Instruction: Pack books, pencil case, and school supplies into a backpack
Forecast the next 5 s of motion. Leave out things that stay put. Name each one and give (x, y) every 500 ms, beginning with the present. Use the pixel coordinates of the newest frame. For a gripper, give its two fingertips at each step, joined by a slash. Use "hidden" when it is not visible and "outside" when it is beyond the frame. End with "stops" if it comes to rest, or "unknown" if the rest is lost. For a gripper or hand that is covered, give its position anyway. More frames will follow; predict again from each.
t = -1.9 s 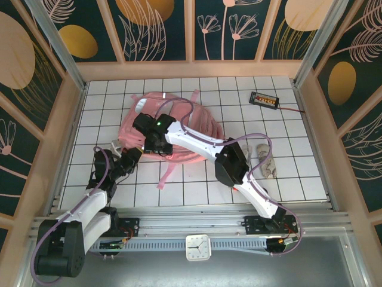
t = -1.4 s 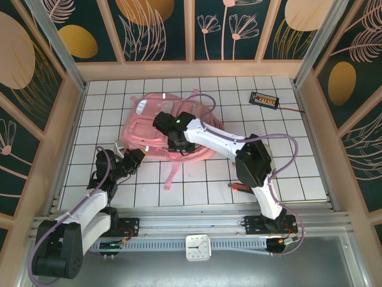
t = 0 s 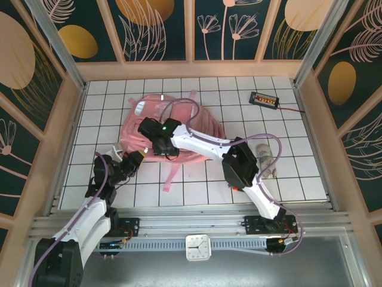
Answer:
robot's left gripper: (145, 153)/(145, 153) (145, 153)/(146, 153) (145, 153)/(145, 153) (144, 155)/(144, 155) (143, 161)/(143, 161) (144, 163)/(144, 163) (143, 162)/(143, 161) (141, 162)/(141, 162) (140, 163)/(140, 163) (128, 155)/(137, 146) (137, 163)/(142, 147)
robot's right gripper: (161, 151)/(169, 150) (165, 150)/(174, 150) (167, 150)/(169, 150) (168, 150)/(169, 150) (169, 153)/(169, 153) (176, 156)/(176, 156) (174, 160)/(179, 159) (174, 160)/(175, 160) (192, 166)/(192, 166) (187, 155)/(187, 154) (171, 150)/(171, 150)

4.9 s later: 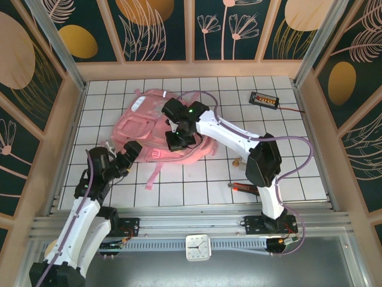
pink backpack: (165, 129) (161, 129) (159, 130) (158, 131) (158, 132) (158, 134) (158, 135) (157, 135) (156, 136) stops
robot's left gripper: (135, 159)/(142, 145) (145, 157)/(145, 139) (153, 150)/(153, 142) (154, 148)/(154, 148) (153, 147)/(153, 147) (150, 153)/(152, 149) (151, 163)/(159, 148) (156, 171)/(162, 154) (161, 161)/(162, 159) (159, 159)/(159, 157) (154, 166)/(161, 150)
robot's right gripper: (172, 150)/(172, 149) (162, 151)/(163, 151) (155, 150)/(155, 150) (167, 161)/(167, 161) (198, 141)/(199, 141) (207, 123)/(210, 122) (190, 139)/(199, 140) (182, 147)/(191, 148) (181, 149)/(189, 151) (179, 147)/(187, 146) (181, 153)/(189, 150)

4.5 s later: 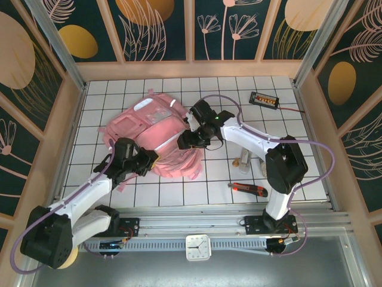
robot's left gripper: (159, 159)/(159, 157) (154, 166)/(161, 150) (156, 165)/(161, 152) (158, 164)/(160, 157) (156, 168)/(162, 151) (145, 157)/(160, 144) (150, 138)/(172, 142) (156, 140)/(172, 150) (162, 144)/(175, 153) (171, 147)/(171, 148) (171, 142)/(172, 142)
robot's right gripper: (179, 147)/(187, 146) (181, 153)/(189, 150) (180, 152)/(187, 150) (180, 153)/(187, 151) (178, 159)/(184, 155) (178, 164)/(183, 158) (181, 162)/(187, 158) (181, 161)/(187, 157) (181, 160)/(187, 157) (180, 159)/(187, 156) (179, 152)/(188, 148)

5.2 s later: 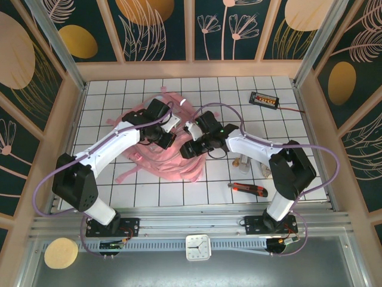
pink backpack: (161, 138) (161, 138) (161, 138) (160, 136) (159, 135) (155, 138) (155, 139) (155, 137) (156, 135) (152, 136) (152, 137)
robot's left gripper: (172, 142)/(172, 142) (172, 143)/(172, 143) (172, 143)/(172, 143) (172, 143)/(172, 144) (164, 138)/(175, 147) (166, 148)/(179, 160) (164, 153)/(171, 159) (154, 149)/(172, 161) (156, 148)/(156, 148) (148, 146)/(148, 146) (152, 145)/(153, 146)
robot's right gripper: (181, 153)/(188, 149) (182, 156)/(185, 153) (182, 158)/(187, 154) (189, 154)/(189, 154) (194, 143)/(194, 143) (181, 149)/(181, 149) (180, 150)/(180, 150) (171, 148)/(171, 148) (170, 142)/(170, 142) (190, 135)/(190, 135) (159, 149)/(164, 146)

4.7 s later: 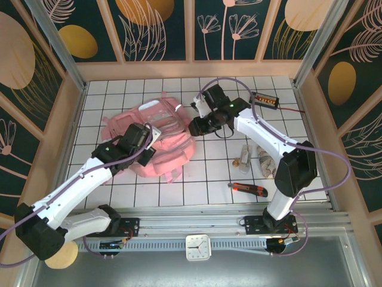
pink backpack: (150, 136) (153, 138) (155, 139) (157, 140) (157, 140) (157, 140) (157, 140) (156, 140) (153, 141) (151, 143) (150, 144)
robot's left gripper: (148, 147)/(148, 147) (153, 145)/(153, 146) (154, 146)/(155, 146) (154, 146)/(155, 146) (152, 146)/(153, 147) (153, 147)/(153, 148) (154, 146)/(154, 146) (154, 145)/(154, 145) (153, 148)/(153, 148) (145, 148)/(153, 157) (155, 144)/(170, 162)
robot's right gripper: (189, 131)/(194, 129) (158, 147)/(164, 144) (167, 140)/(176, 136) (167, 139)/(171, 137) (191, 134)/(191, 134) (166, 138)/(174, 133) (163, 135)/(167, 132) (166, 136)/(166, 136) (189, 132)/(189, 132) (187, 121)/(187, 121) (180, 132)/(184, 130)

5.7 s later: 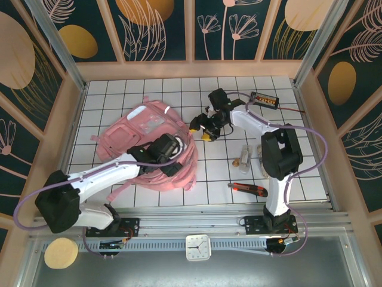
pink backpack: (150, 145) (150, 146) (151, 151) (152, 156) (151, 156) (151, 157) (150, 158) (150, 160) (150, 159) (150, 155) (150, 152)
robot's left gripper: (164, 148)/(178, 164) (175, 156)/(175, 156) (165, 159)/(165, 160) (162, 163)/(163, 164) (161, 164)/(162, 165) (160, 165)/(161, 166) (160, 165)/(160, 166) (157, 166)/(158, 168) (157, 168)/(157, 169) (153, 164)/(158, 171) (143, 147)/(157, 165)
robot's right gripper: (190, 130)/(200, 136) (195, 125)/(206, 131) (193, 124)/(198, 114) (185, 153)/(186, 144) (186, 157)/(187, 152) (186, 154)/(187, 152) (189, 151)/(189, 151) (193, 134)/(193, 133) (189, 146)/(192, 134) (181, 166)/(183, 153) (182, 164)/(185, 153)

